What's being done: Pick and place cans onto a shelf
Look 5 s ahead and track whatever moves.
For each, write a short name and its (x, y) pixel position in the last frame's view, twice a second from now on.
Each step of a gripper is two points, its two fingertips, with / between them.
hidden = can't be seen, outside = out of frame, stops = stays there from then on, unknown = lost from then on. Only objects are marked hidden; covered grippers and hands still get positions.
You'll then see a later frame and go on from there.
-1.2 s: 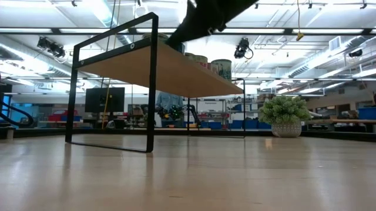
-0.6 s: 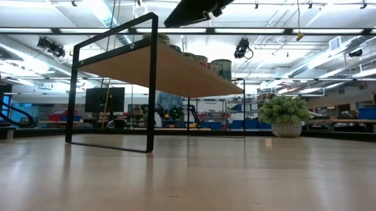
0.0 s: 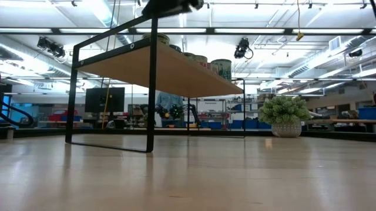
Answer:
robot's left gripper: outside outside outside outside outside outside outside (79, 7)/(79, 7) (80, 27)/(80, 27) (82, 19)/(82, 19) (91, 37)/(91, 37)
robot's right gripper: (146, 14)/(157, 16) (154, 46)/(162, 44) (164, 58)/(171, 53) (167, 23)/(176, 25) (199, 3)/(204, 11) (227, 1)/(230, 8) (252, 6)/(252, 9) (270, 14)/(270, 15) (279, 17)/(279, 17) (288, 28)/(288, 28) (289, 25)/(289, 26)

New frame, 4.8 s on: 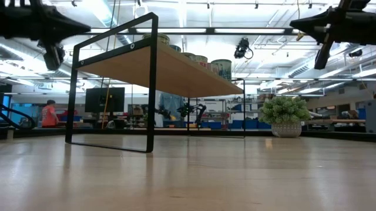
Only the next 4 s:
robot's left gripper: (90, 28)/(90, 28) (90, 43)/(90, 43) stops
robot's right gripper: (289, 25)/(289, 25) (289, 25)/(288, 28) (289, 25)/(288, 28) (289, 25)/(288, 28) (289, 26)/(288, 29) (286, 35)/(286, 37) stops

